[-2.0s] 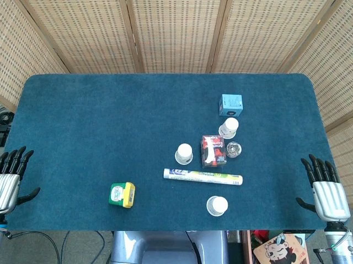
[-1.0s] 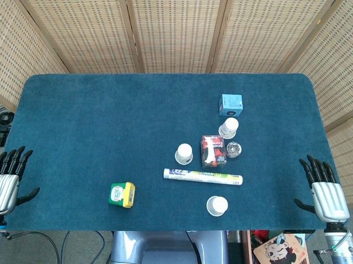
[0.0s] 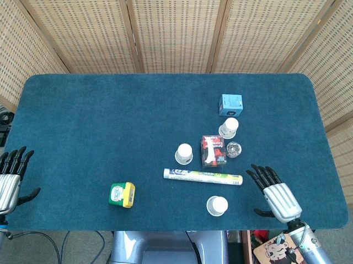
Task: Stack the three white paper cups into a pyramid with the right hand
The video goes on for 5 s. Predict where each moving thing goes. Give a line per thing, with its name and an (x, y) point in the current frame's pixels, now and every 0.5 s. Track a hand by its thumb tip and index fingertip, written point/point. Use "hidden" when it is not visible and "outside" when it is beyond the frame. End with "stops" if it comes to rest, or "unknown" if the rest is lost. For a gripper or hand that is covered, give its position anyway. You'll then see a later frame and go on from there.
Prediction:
white paper cup: (217, 206) (217, 206) (217, 206) (217, 206) (217, 205) (215, 200) (209, 185) (193, 173) (176, 164) (165, 159) (162, 157)
right robot hand: (254, 210)/(247, 171) (239, 214)/(229, 185) (226, 218)/(214, 191) (224, 216)/(214, 193) (223, 214)/(216, 195) (221, 210)/(215, 192) (215, 196)/(209, 177) (198, 183)/(191, 165) (179, 174)/(173, 156) (168, 168)/(162, 150) (165, 165)/(159, 148)

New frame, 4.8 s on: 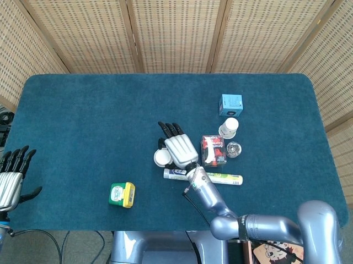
left robot hand: (42, 187)/(36, 150) (43, 187)/(39, 150) (45, 188)/(41, 151) (46, 188)/(43, 151) (46, 188)/(42, 151) (45, 187)/(41, 151) (45, 187)/(41, 150) (47, 187)/(43, 151) (48, 187)/(45, 151) stops
right robot hand: (165, 166)/(160, 148) (163, 164)/(158, 147) (165, 161)/(160, 145) (168, 162)/(162, 145) (169, 164)/(161, 144) (176, 154)/(168, 131) (199, 140)/(192, 117) (225, 135)/(220, 113) (229, 134)/(226, 112) (233, 133)/(229, 113) (234, 133)/(231, 115)

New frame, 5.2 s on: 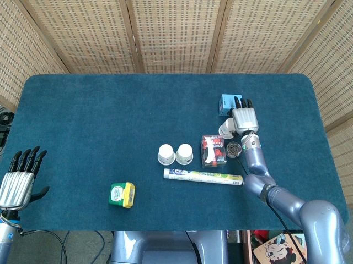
white paper cup: (228, 128) (227, 130) (227, 125) (223, 119) (209, 123) (187, 140) (176, 150) (176, 149) (177, 148) stops
right robot hand: (233, 133)/(231, 116) (232, 134)/(229, 118) (232, 130)/(229, 114) (228, 125)/(227, 108) (216, 129)/(212, 111) (194, 148)/(188, 129) (184, 157)/(176, 138) (181, 156)/(175, 137) (182, 154)/(176, 135) (191, 150)/(179, 120) (222, 144)/(211, 106)

